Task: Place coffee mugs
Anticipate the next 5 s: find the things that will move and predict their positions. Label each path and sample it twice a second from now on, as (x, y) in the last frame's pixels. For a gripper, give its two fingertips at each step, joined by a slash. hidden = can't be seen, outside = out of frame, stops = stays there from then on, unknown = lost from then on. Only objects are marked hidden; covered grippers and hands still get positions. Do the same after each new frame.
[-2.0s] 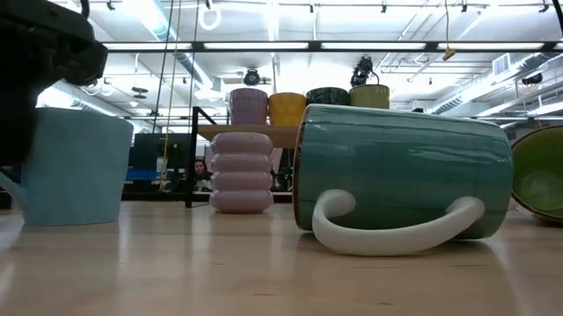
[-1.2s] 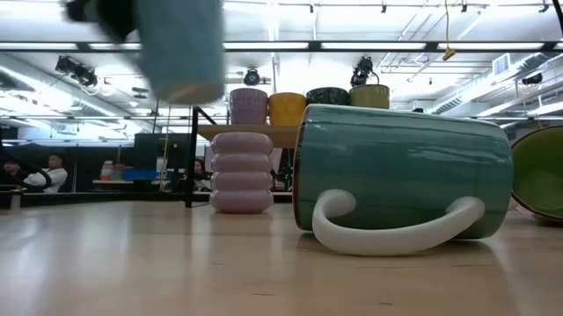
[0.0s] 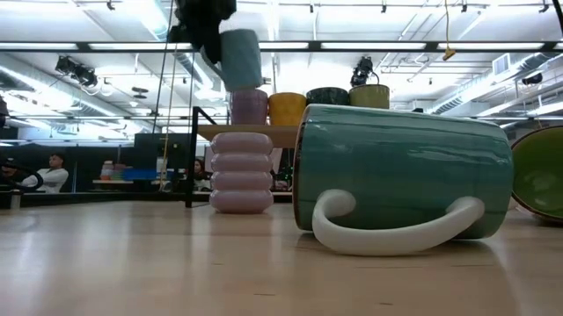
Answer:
light blue faceted mug: (238, 60) (243, 89) (242, 99) stops
robot's left gripper: (217, 63)/(219, 61) (223, 93)/(226, 91) (218, 100)/(221, 99) (216, 101)/(222, 99) (215, 101)/(223, 98) (212, 74)/(220, 68) (192, 40)/(194, 32) (145, 117)/(146, 122) (173, 155)/(180, 158) (192, 149)/(200, 149) (201, 145)/(210, 143)
robot's right gripper: outside outside outside outside outside outside outside (341, 29)/(334, 37) (311, 105)/(309, 107) (286, 121)/(289, 122) (279, 129)/(283, 129)

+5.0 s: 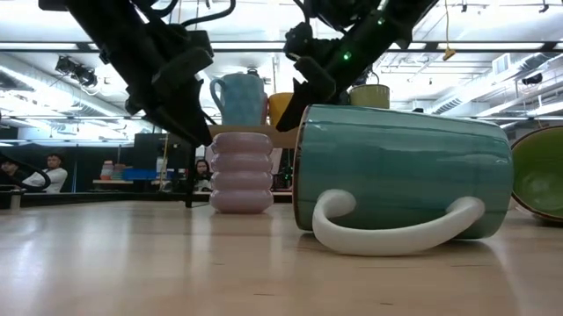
robot's left gripper: (201, 145)/(210, 143) (203, 146)/(212, 145) (202, 147)/(212, 146) (202, 147)/(211, 146) (201, 147)/(210, 147) (200, 148)/(209, 148) (199, 147)/(208, 147) (187, 150)/(196, 152) (177, 163)/(183, 163) (189, 159)/(196, 157) (190, 155)/(198, 155)
robot's right gripper: (279, 129)/(283, 130) (277, 129)/(281, 130) (280, 139)/(284, 138) (277, 136)/(282, 136) (272, 142)/(277, 141) (267, 139)/(272, 138) (263, 136)/(267, 136) (259, 127)/(262, 128) (270, 108)/(274, 107) (289, 137)/(291, 133) (281, 152)/(282, 149)

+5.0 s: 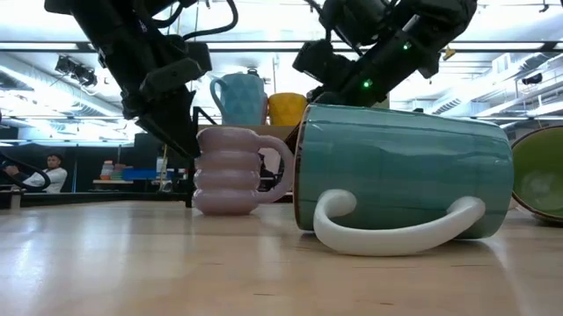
pink ribbed mug: (236, 171) (241, 171) (242, 171) (242, 171) (240, 171) (236, 172) (236, 172) (236, 172) (236, 172) (243, 171) (259, 156)
robot's left gripper: (190, 155)/(198, 155) (199, 149)/(209, 150) (195, 150)/(203, 151) (193, 149)/(199, 146) (205, 145)/(213, 143) (202, 143)/(211, 144) (200, 106)/(207, 97) (189, 118)/(197, 110) (188, 158)/(196, 156) (200, 156)/(207, 153) (229, 131)/(234, 126)
robot's right gripper: (281, 152)/(282, 149) (256, 111)/(257, 114) (258, 109)/(260, 110) (278, 135)/(281, 133) (274, 138)/(277, 138) (272, 134)/(275, 134) (281, 102)/(283, 105) (295, 54)/(296, 60) (297, 54)/(298, 60) (298, 56)/(299, 61) (306, 50)/(307, 55)

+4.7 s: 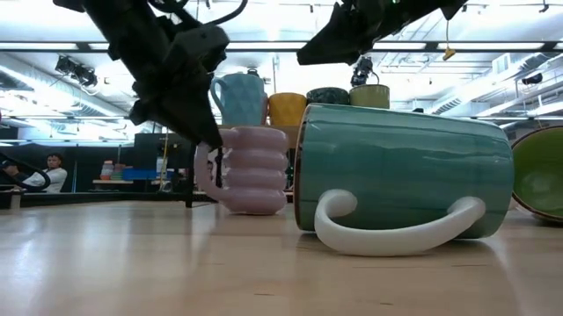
pink ribbed mug: (248, 170) (266, 147) (284, 123) (302, 100) (309, 86) (300, 90) (296, 94) stops
robot's left gripper: (214, 148)/(219, 145) (248, 96)/(253, 90) (278, 48)/(283, 42) (281, 55)/(287, 50) (289, 43)/(294, 38) (285, 45)/(291, 42) (284, 51)/(289, 47) stops
robot's right gripper: (298, 57)/(299, 62) (317, 40)/(319, 44) (341, 10)/(342, 15) (353, 20)/(353, 24) (357, 29)/(357, 32) (357, 29)/(357, 32) (358, 29)/(357, 33) (349, 49)/(349, 52) (334, 66)/(333, 69) (327, 63)/(326, 66) (326, 62)/(325, 66)

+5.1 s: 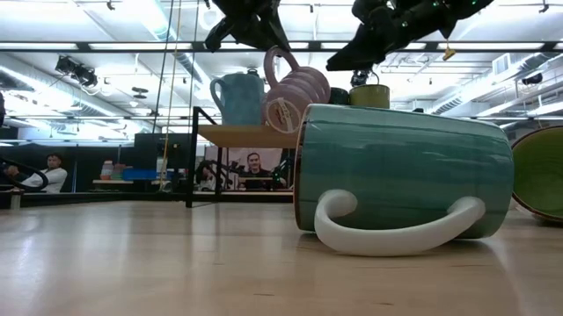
pink ribbed mug: (296, 97) (296, 97) (289, 99) (293, 155) (295, 174) (295, 174) (295, 174) (295, 174) (295, 174) (294, 174) (299, 169)
robot's left gripper: (284, 51)/(289, 48) (284, 51)/(289, 48) (283, 52)/(288, 49) (286, 49)/(286, 49) (294, 50)/(294, 49) (255, 22)/(256, 21) (150, 36)/(150, 36) (115, 94)/(115, 94) (118, 98)/(118, 98) stops
robot's right gripper: (327, 63)/(325, 68) (329, 56)/(323, 66) (312, 84)/(304, 92) (304, 84)/(299, 89) (301, 87)/(300, 88) (294, 73)/(289, 79) (281, 39)/(278, 52) (288, 81)/(289, 88) (295, 150)/(292, 145) (301, 170)/(298, 166) (314, 165)/(312, 164)

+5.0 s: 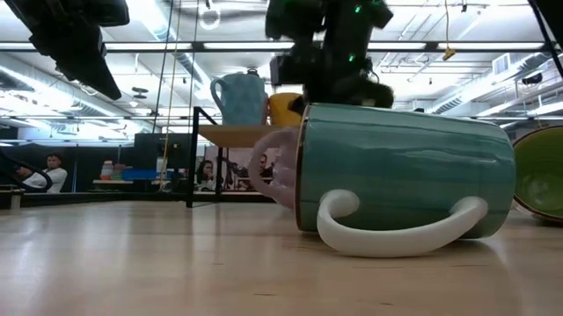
pink ribbed mug: (299, 169) (308, 70) (292, 43) (296, 68) (289, 90) (284, 94) (283, 95) stops
robot's right gripper: (314, 165)/(312, 164) (328, 67)/(326, 68) (311, 42)/(308, 42) (311, 64)/(309, 65) (303, 86)/(300, 86) (299, 92)/(296, 92) (297, 91)/(293, 92) (297, 91)/(288, 91) (295, 93)/(287, 92) (287, 71)/(279, 70) (287, 20)/(281, 22)

